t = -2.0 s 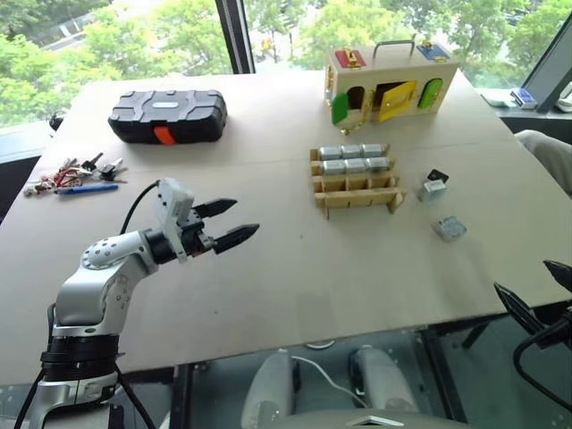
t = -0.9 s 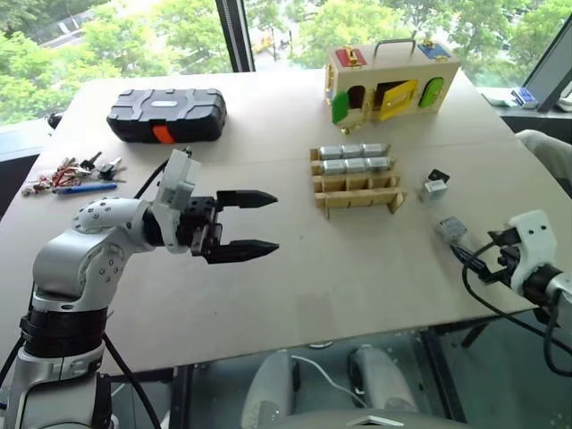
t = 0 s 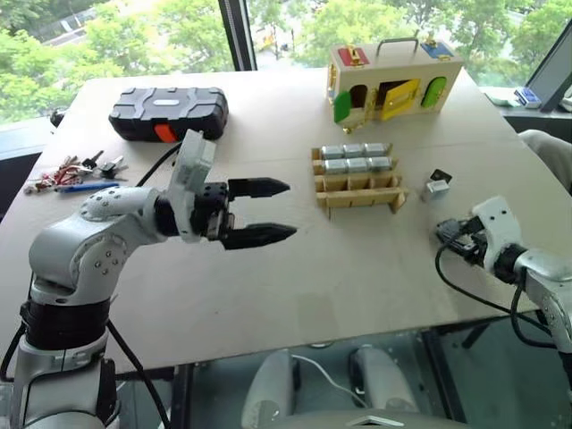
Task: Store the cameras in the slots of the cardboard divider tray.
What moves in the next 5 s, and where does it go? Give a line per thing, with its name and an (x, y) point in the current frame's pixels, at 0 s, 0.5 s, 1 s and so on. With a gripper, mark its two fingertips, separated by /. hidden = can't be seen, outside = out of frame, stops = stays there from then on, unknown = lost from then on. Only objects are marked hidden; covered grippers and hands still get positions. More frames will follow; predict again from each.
small silver camera: (450, 231) (341, 190) (348, 180) (356, 172) (356, 171) (343, 176) (338, 181) (331, 183) (334, 182) (330, 183) (328, 183)
left gripper: (290, 188)/(298, 230) (345, 191)/(343, 204) (349, 178)/(350, 188) (355, 165)/(356, 175) (352, 161)/(353, 171) (344, 168)/(343, 178) (342, 173)/(342, 185) (317, 112)/(334, 136) (276, 177)/(284, 208) (269, 189)/(280, 222) (264, 202)/(276, 237)
right gripper: (436, 233)/(460, 223) (328, 196)/(339, 168) (360, 208)/(380, 172) (400, 221)/(431, 180) (445, 229)/(488, 184) (451, 241)/(492, 194) (454, 248)/(494, 200) (443, 231)/(486, 197) (453, 216)/(476, 178) (442, 209)/(457, 172) (429, 203)/(440, 167)

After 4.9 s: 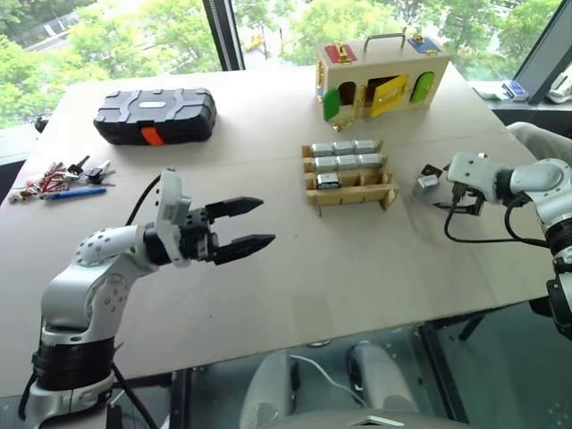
small silver camera: (427, 186) (427, 188) (418, 185) (374, 157) (352, 165) (349, 177) (349, 181) (348, 184) stops
left gripper: (264, 202)/(276, 236) (265, 201)/(276, 241) (264, 198)/(275, 240) (264, 205)/(276, 245) (260, 214)/(273, 252) (256, 218)/(269, 256) (264, 213)/(277, 251) (275, 205)/(287, 244) (284, 201)/(296, 239) (280, 201)/(293, 239) (283, 186)/(299, 217)
right gripper: (433, 204)/(443, 168) (416, 200)/(427, 165) (412, 190)/(422, 173) (373, 166)/(378, 150) (354, 173)/(357, 158) (353, 184)/(355, 169) (375, 182)/(385, 168) (403, 178)/(422, 166) (423, 179)/(450, 166) (418, 177)/(439, 168) (421, 178)/(438, 169)

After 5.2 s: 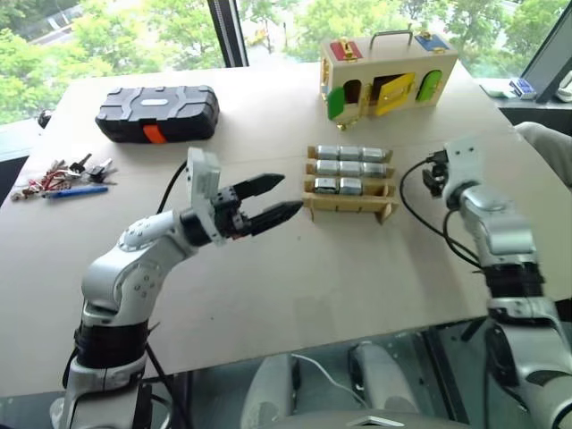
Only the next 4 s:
small silver camera: (325, 186) (323, 186) (328, 185) (334, 185) (339, 186) (334, 186) (334, 186) (331, 185) (329, 185)
small silver camera: (350, 187) (347, 187) (352, 188) (359, 188) (364, 189) (359, 189) (359, 188) (356, 188) (354, 188)
small black and silver camera: (433, 178) (363, 164) (349, 168) (358, 161) (386, 164) (395, 183) (384, 186) (380, 188) (378, 192)
cardboard divider tray: (350, 183) (347, 182) (352, 182) (358, 183) (364, 184) (359, 183) (359, 183) (356, 184) (354, 185)
left gripper: (285, 176)/(304, 203) (365, 138)/(368, 144) (352, 151)/(357, 159) (362, 148)/(366, 156) (391, 153)/(395, 164) (400, 174)/(402, 187) (390, 178)/(391, 191) (391, 175)/(392, 191) (400, 129)/(410, 156)
right gripper: (425, 179)/(441, 170) (339, 182)/(352, 136) (317, 186)/(333, 138) (360, 199)/(380, 151) (440, 217)/(474, 173) (455, 218)/(495, 173) (453, 226)/(494, 185) (451, 231)/(492, 189) (457, 241)/(496, 201)

